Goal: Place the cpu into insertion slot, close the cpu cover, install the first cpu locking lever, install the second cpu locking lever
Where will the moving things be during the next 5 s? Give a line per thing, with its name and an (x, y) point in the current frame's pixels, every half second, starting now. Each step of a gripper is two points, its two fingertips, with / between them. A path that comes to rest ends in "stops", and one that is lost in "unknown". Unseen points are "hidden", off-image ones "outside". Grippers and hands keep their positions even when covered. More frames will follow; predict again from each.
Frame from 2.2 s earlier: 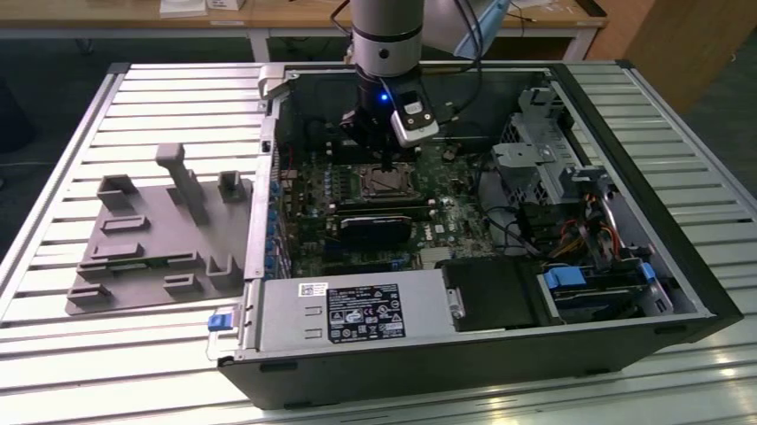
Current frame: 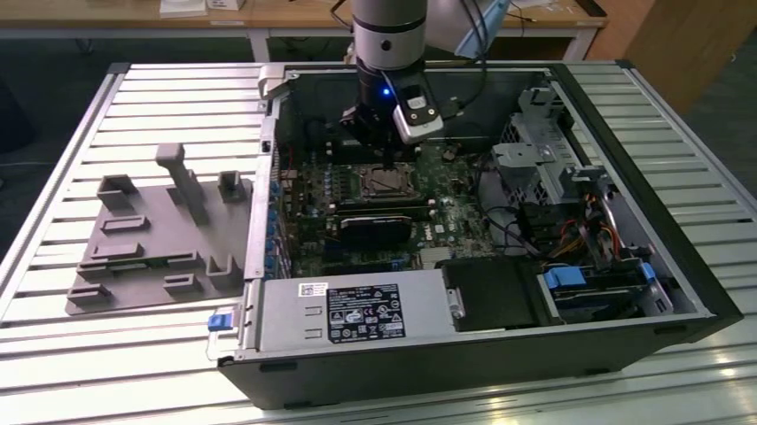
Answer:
gripper: (389, 171)/(389, 171) (390, 178)/(390, 178) (391, 184)/(391, 184) (391, 188)/(391, 188) (389, 191)/(389, 191) (385, 191)/(385, 191) (383, 191)/(382, 191) (381, 191)/(381, 191) (378, 192)/(378, 192) (376, 195)/(376, 195) (374, 197)/(374, 197)

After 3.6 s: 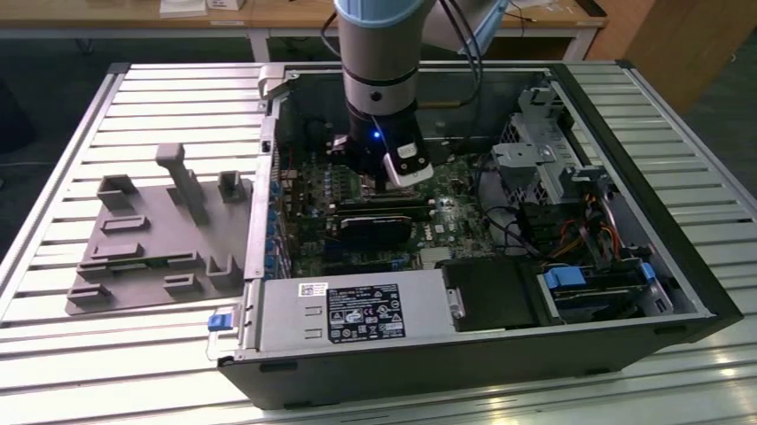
gripper: (381, 191)/(381, 191) (378, 193)/(378, 193) (376, 196)/(376, 196) (373, 198)/(373, 198) (369, 198)/(369, 198) (368, 198)/(368, 198) (367, 198)/(367, 198) stops

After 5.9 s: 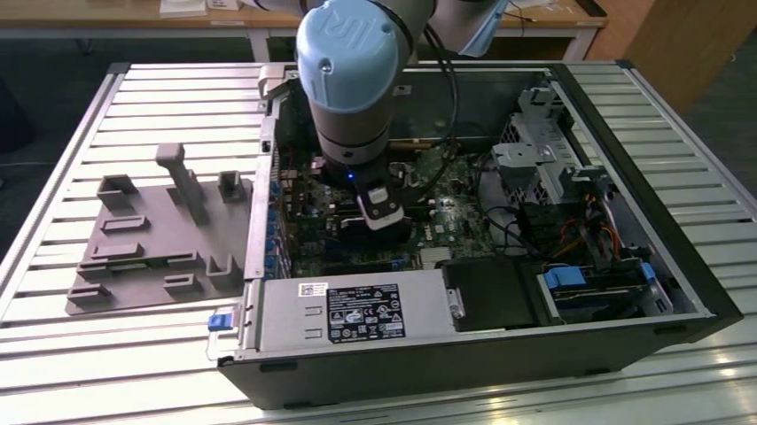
gripper: (360, 199)/(360, 199) (359, 199)/(359, 199) (358, 200)/(358, 200) (358, 199)/(358, 199) (358, 196)/(358, 196) (359, 195)/(359, 195) (364, 201)/(364, 201) (375, 202)/(375, 202) (384, 201)/(384, 201) stops

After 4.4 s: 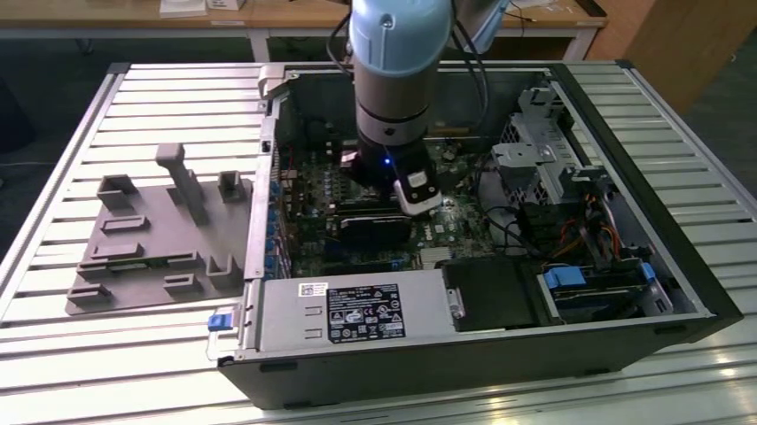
gripper: (386, 199)/(385, 199) (385, 196)/(385, 196) (385, 194)/(385, 194) (385, 192)/(385, 192) (385, 189)/(385, 189) (385, 185)/(385, 185) (386, 182)/(385, 182) (386, 181)/(386, 181) (386, 176)/(386, 176) stops

